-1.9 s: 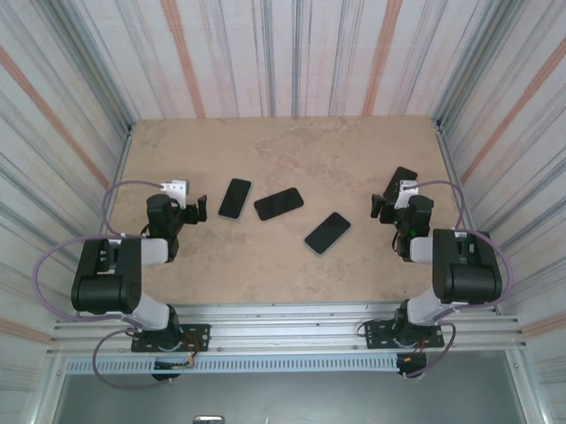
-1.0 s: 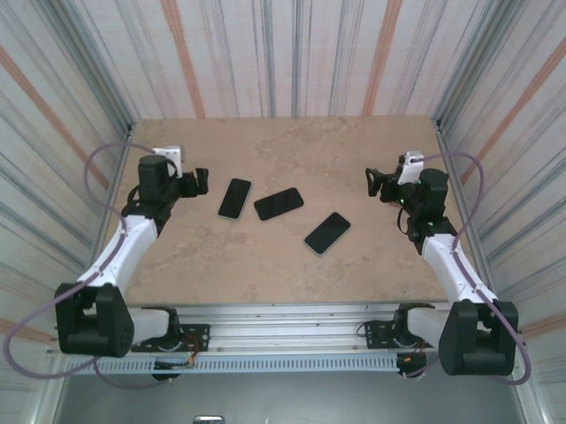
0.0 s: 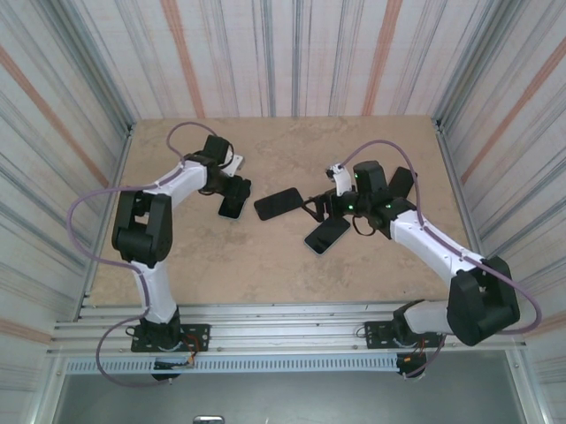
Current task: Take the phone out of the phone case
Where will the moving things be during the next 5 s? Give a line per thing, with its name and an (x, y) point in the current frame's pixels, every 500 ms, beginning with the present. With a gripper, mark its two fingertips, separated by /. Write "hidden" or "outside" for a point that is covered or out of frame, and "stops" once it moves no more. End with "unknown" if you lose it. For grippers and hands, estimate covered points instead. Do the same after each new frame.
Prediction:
black smartphone: (235, 199) (235, 199) (235, 199) (235, 199) (235, 199) (236, 196) (244, 180) (257, 176) (261, 178) (266, 180) (273, 171)
light blue phone case: (235, 200) (235, 200) (235, 200) (235, 200) (235, 200) (236, 197) (244, 181) (257, 177) (261, 179) (266, 181) (273, 171)
robot's left gripper: (223, 188)/(248, 195) (222, 191)/(247, 198) (225, 192)/(248, 198) (227, 194)/(248, 200) (226, 196)/(247, 202) (227, 198)/(248, 201) (233, 176)/(254, 176) (251, 178)/(271, 176) (258, 178)/(278, 176) (257, 178)/(281, 175) (248, 164)/(270, 159)
robot's right gripper: (303, 206)/(325, 196) (293, 201)/(314, 191) (293, 200)/(314, 191) (293, 201)/(314, 191) (292, 201)/(314, 192) (292, 200)/(313, 192) (283, 194)/(303, 191) (269, 197)/(283, 196) (269, 190)/(275, 190) (270, 188)/(273, 189) (277, 179)/(278, 180)

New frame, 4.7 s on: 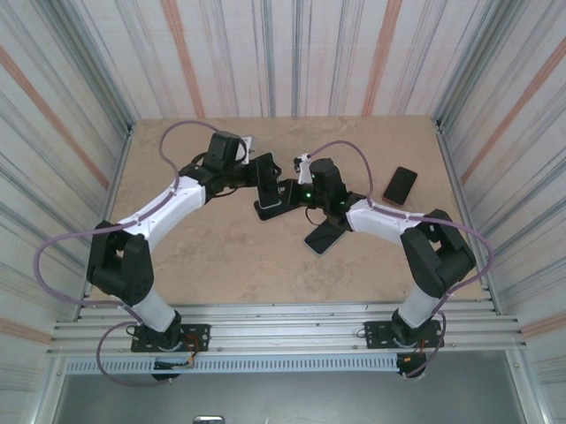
black smartphone: (267, 181) (276, 166) (284, 150) (281, 147) (282, 142) (284, 136) (284, 131) stops
light blue phone case: (267, 181) (276, 166) (284, 151) (281, 148) (282, 142) (284, 136) (284, 132) stops
robot's left gripper: (254, 175)/(279, 171) (252, 157)/(271, 151) (269, 140)/(277, 133) (275, 132)/(277, 129) (278, 129)/(279, 127) (274, 120)/(275, 119) (271, 118)/(272, 116) stops
robot's right gripper: (271, 188)/(273, 189) (281, 176)/(283, 177) (288, 159)/(288, 161) (287, 157)/(287, 158) (286, 156)/(286, 160) (286, 167)/(289, 170) (282, 166)/(283, 169) (280, 161)/(281, 164) (282, 157)/(282, 159) (282, 160)/(282, 160) (282, 163)/(282, 163)

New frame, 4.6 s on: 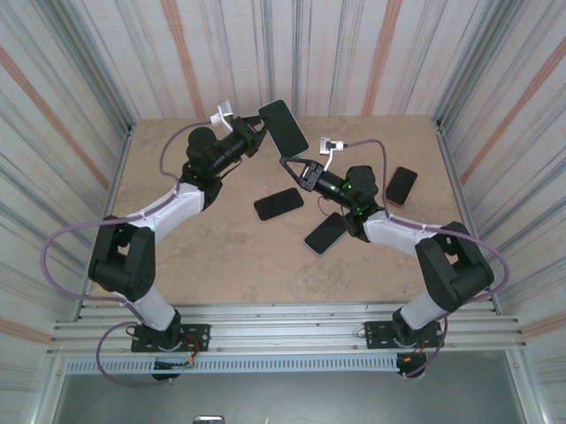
black smartphone: (284, 129) (286, 131) (287, 131) (285, 131) (284, 137) (285, 139) (286, 140) (287, 140) (287, 138) stops
robot's left gripper: (272, 118)/(272, 116) (272, 118)/(272, 116) (276, 119)/(277, 117) (277, 113)/(278, 112) (280, 120)/(280, 120) (280, 120)/(281, 121) (282, 122)/(283, 122) (283, 121)/(283, 121) (284, 119)/(284, 120) stops
robot's right gripper: (282, 160)/(283, 160) (282, 164)/(283, 164) (293, 167)/(297, 165) (302, 179)/(307, 169) (296, 181)/(297, 171) (293, 179)/(293, 172) (291, 178)/(291, 174) (290, 181)/(289, 177) (289, 178)/(289, 175) (289, 176)/(290, 173) (291, 172)/(293, 166)

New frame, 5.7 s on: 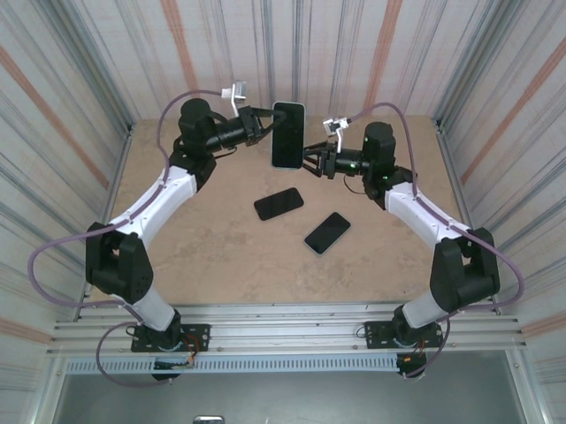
black smartphone: (288, 135) (286, 132) (286, 132) (284, 135) (287, 132) (286, 133) (285, 137) (287, 138) (288, 137) (290, 135) (269, 138)
light blue phone case: (288, 135) (286, 133) (286, 133) (284, 136) (287, 133) (286, 135) (286, 139) (287, 140) (288, 139) (290, 143) (290, 151)
robot's left gripper: (284, 116)/(284, 115) (278, 115)/(278, 113) (277, 117)/(277, 115) (276, 127)/(279, 112) (269, 154)/(273, 137) (281, 166)/(284, 153) (287, 165)/(289, 152) (285, 162)/(287, 150) (285, 154)/(286, 150) (291, 151)/(291, 149) (272, 149)/(272, 147)
robot's right gripper: (292, 158)/(296, 153) (292, 147)/(293, 151) (289, 146)/(289, 147) (289, 145)/(289, 146) (292, 142)/(292, 143) (289, 143)/(290, 144) (287, 148)/(287, 149) (289, 149)/(289, 150) (289, 149)/(289, 150) (291, 152)/(292, 153) (293, 160)/(294, 161)

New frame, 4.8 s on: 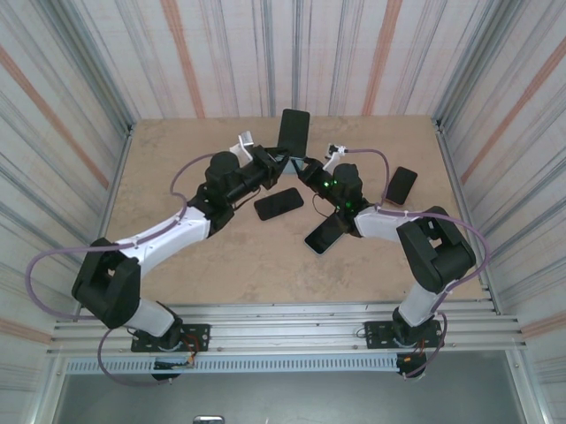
black smartphone: (293, 133) (240, 149) (208, 172) (198, 185) (196, 185) (195, 190) stops
light blue phone case: (291, 148) (279, 156) (252, 165) (233, 173) (222, 180) (221, 185) (220, 186) (218, 187) (217, 189) stops
robot's left gripper: (290, 149)/(290, 148) (237, 164)/(237, 162) (205, 184)/(205, 182) (197, 196)/(198, 194) (195, 197)/(195, 195) (194, 208)/(196, 200) (189, 210)/(194, 199) (185, 210)/(191, 197) (182, 210)/(190, 197) stops
robot's right gripper: (293, 158)/(293, 159) (283, 167)/(284, 168) (254, 174)/(256, 175) (235, 183)/(236, 184) (225, 188)/(226, 189) (224, 190)/(225, 191) (223, 196)/(225, 197) (218, 197)/(224, 199) (220, 197)/(229, 198) stops

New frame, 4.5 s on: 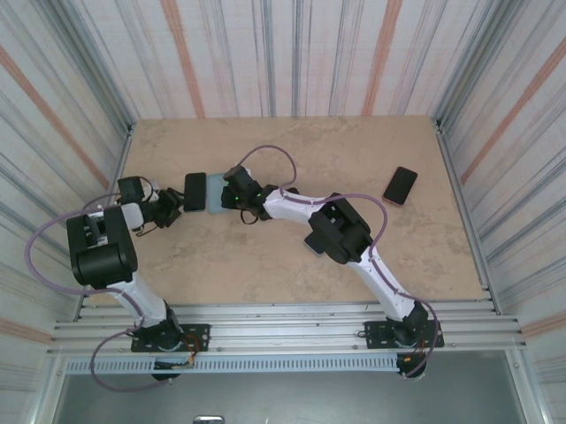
robot's left gripper: (180, 212)/(188, 198) (180, 213)/(188, 199) (178, 205)/(187, 190) (201, 203)/(213, 188) (214, 205)/(226, 190) (217, 203)/(229, 188) (217, 207)/(229, 192) stops
robot's right gripper: (223, 197)/(232, 198) (221, 197)/(229, 198) (224, 191)/(237, 191) (251, 185)/(270, 175) (276, 206)/(287, 184) (282, 215)/(286, 191) (281, 213)/(282, 188) (283, 215)/(282, 191) (284, 224)/(282, 200) (279, 223)/(280, 199) (279, 222)/(281, 200)

